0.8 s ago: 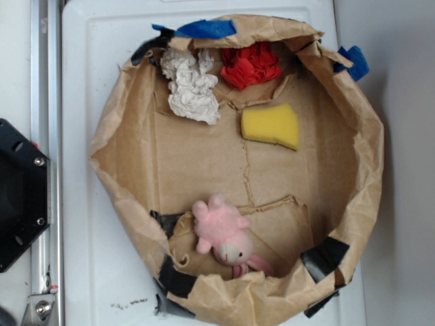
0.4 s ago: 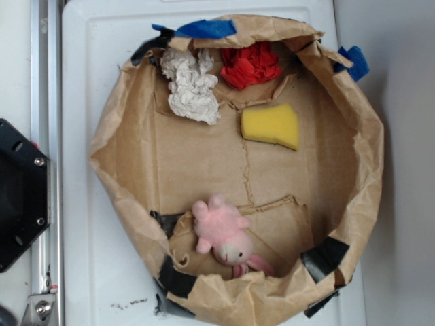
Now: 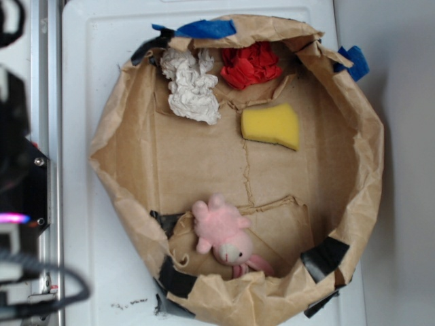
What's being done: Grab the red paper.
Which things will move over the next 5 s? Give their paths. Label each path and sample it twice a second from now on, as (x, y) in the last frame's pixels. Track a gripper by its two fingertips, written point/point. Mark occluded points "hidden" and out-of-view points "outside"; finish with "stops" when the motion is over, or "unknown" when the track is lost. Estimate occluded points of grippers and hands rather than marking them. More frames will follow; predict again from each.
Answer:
black robot gripper: outside outside outside outside (266, 183)/(231, 81) (266, 175)/(233, 83) (265, 166)/(235, 85) (267, 154)/(239, 74) (269, 141)/(243, 62) (270, 140)/(244, 64) (283, 136)/(258, 67)

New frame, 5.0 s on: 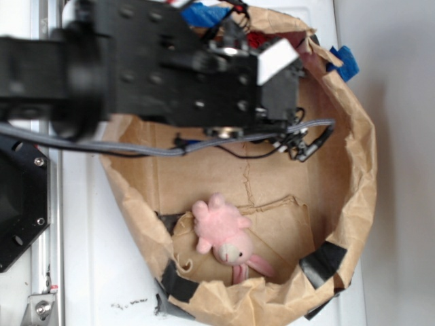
black robot gripper: (283, 136)/(258, 67) (288, 134)/(265, 68) (294, 131)/(271, 69) (290, 118)/(262, 59) (280, 97)/(243, 41) (280, 94)/(244, 41) (269, 95)/(234, 41) (256, 95)/(220, 38) (259, 94)/(228, 41) (261, 90)/(236, 44) (260, 86)/(240, 48)

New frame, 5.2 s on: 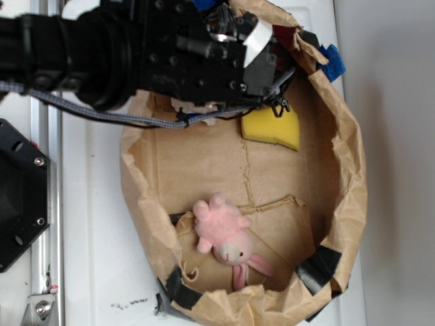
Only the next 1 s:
crumpled red paper: (250, 65) (249, 75) (223, 103)
black robot gripper: (259, 84)/(241, 49) (256, 96)/(238, 58) (219, 124)/(209, 79)

